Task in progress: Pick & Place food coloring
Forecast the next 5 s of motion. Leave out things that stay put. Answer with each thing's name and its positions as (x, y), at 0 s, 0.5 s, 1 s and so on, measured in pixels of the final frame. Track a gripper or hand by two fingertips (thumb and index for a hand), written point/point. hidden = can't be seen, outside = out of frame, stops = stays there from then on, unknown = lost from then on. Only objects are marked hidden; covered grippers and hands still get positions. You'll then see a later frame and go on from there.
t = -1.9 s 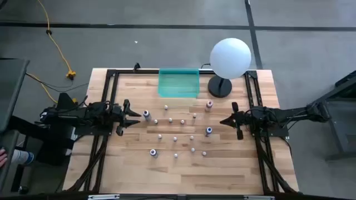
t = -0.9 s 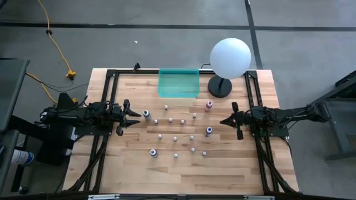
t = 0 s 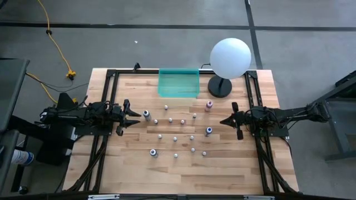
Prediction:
robot's left gripper: (142, 117)/(141, 122) (142, 117)/(141, 122) (142, 117)/(141, 122) (142, 117)/(141, 122) (141, 113)/(141, 118) (139, 105)/(140, 110) (139, 102)/(139, 111) (141, 107)/(142, 118) (145, 104)/(146, 115) stops

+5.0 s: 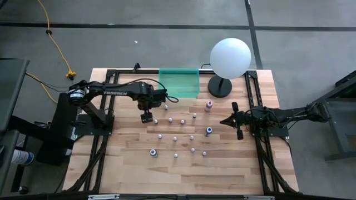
white bottle with dark label: hidden hidden hidden hidden (155, 104) (165, 92) hidden hidden (165, 74) stops
robot's left gripper: (146, 105)/(147, 116) (146, 110)/(147, 116) (145, 111)/(146, 115) (146, 111)/(146, 114) (149, 102)/(150, 106) (159, 85)/(159, 89) (175, 79)/(176, 82) (169, 73)/(171, 76) (163, 71)/(166, 73) stops

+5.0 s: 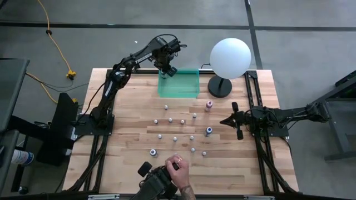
hand on the right: (169, 162)/(166, 164) (167, 161)/(165, 163) (165, 161)/(164, 163) (158, 173)/(157, 171) outside outside outside outside outside outside outside
robot's left gripper: (162, 70)/(164, 72) (161, 69)/(165, 73) (161, 66)/(165, 70) (164, 63)/(168, 67) (158, 71)/(160, 77) (139, 104)/(139, 111) (137, 123)/(136, 129) (142, 142)/(139, 148) (151, 146)/(148, 153) (158, 146)/(156, 155) (155, 144)/(155, 156)

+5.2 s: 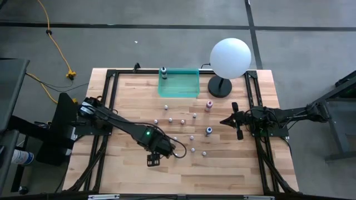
robot's left gripper: (155, 143)/(155, 155) (152, 144)/(152, 156) (152, 146)/(152, 158) (152, 148)/(152, 156) (152, 150)/(152, 155) (152, 149)/(152, 153) (154, 142)/(154, 146) (163, 120)/(165, 123) (164, 90)/(165, 94) (165, 80)/(167, 83) (164, 77)/(166, 79)

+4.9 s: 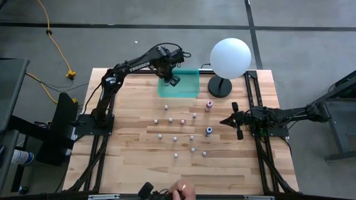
hand on the right: (175, 192)/(169, 191) (172, 180)/(166, 181) (170, 175)/(165, 177) (170, 174)/(164, 176) (170, 175)/(165, 176) (172, 179)/(167, 179) (172, 191)/(167, 191) outside outside outside outside
robot's left gripper: (164, 78)/(166, 80) (162, 77)/(165, 78) (162, 75)/(165, 76) (162, 75)/(166, 77) (162, 75)/(166, 77) (166, 71)/(170, 74) (168, 68)/(172, 72) (169, 73)/(172, 78) (168, 87)/(169, 93) (153, 107)/(155, 116) (154, 113)/(155, 122)

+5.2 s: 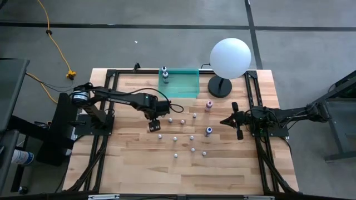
robot's left gripper: (154, 115)/(156, 123) (156, 117)/(157, 126) (156, 119)/(157, 124) (156, 121)/(157, 122) (158, 118)/(158, 119) (166, 101)/(166, 102) (168, 88)/(169, 89) (168, 85)/(169, 85) (166, 85)/(167, 85) (165, 83)/(166, 84) (164, 83)/(167, 84)

